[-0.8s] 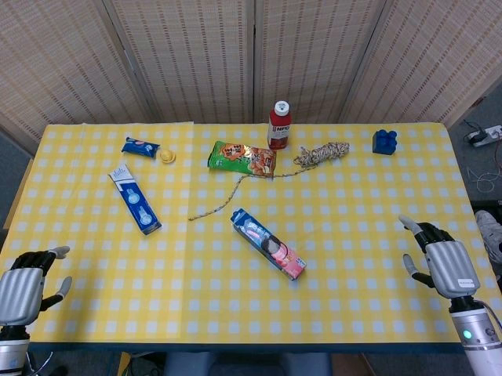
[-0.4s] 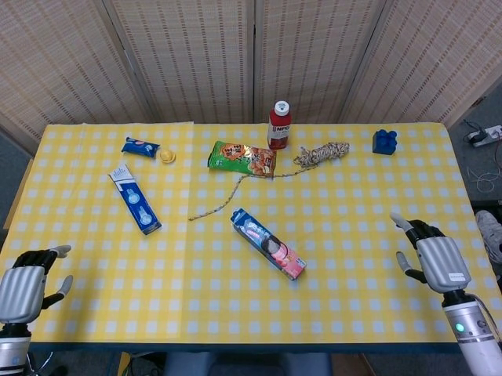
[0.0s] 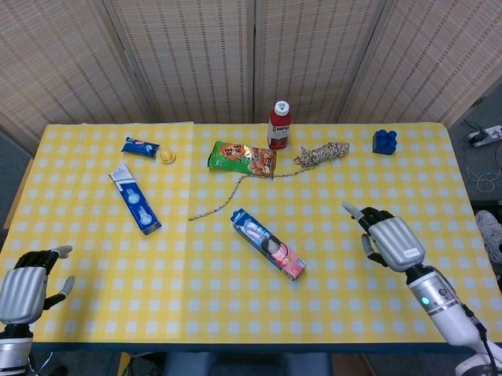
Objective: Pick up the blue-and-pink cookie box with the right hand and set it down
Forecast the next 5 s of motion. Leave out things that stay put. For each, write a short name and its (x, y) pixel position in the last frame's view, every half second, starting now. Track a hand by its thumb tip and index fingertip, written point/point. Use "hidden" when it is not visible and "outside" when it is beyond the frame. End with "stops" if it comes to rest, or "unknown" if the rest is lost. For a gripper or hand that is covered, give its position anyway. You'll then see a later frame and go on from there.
blue-and-pink cookie box: (268, 244) (268, 244) (268, 244) (259, 256) (253, 264) (253, 264) (253, 265) (253, 265) (254, 264) (262, 251) (279, 228)
left robot hand: (72, 277)/(71, 248) (71, 281)/(70, 252) (73, 283)/(72, 254) (70, 284)/(70, 255) (68, 286)/(67, 257) (65, 288)/(64, 259) (63, 289)/(61, 260) (66, 289)/(65, 260) (67, 289)/(66, 260) stops
right robot hand: (365, 236)/(344, 204) (315, 232)/(288, 208) (284, 237)/(260, 215) (264, 253)/(238, 230) (254, 264)/(227, 240) (270, 271)/(244, 243) (287, 284)/(256, 241) (292, 283)/(264, 241) (293, 276)/(274, 246) (299, 260)/(283, 234) (308, 239)/(289, 211)

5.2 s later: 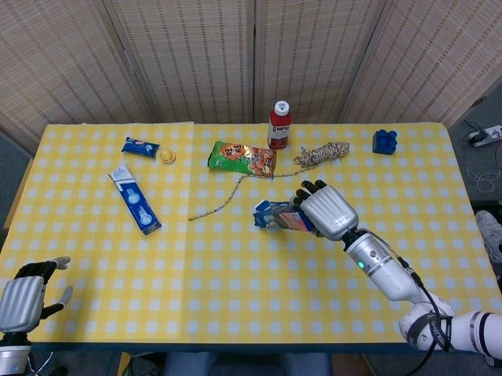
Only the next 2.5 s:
blue-and-pink cookie box: (288, 217) (277, 218) (267, 227) (261, 248) (270, 249) (270, 248)
left robot hand: (71, 287)/(70, 258) (73, 286)/(73, 257) (75, 285)/(75, 256) (78, 284)/(78, 255) (80, 284)/(80, 255) (81, 281)/(81, 253)
right robot hand: (312, 231)/(292, 202) (305, 236)/(281, 206) (299, 246)/(273, 216) (289, 263)/(268, 237) (308, 258)/(291, 209) (351, 248)/(344, 198)

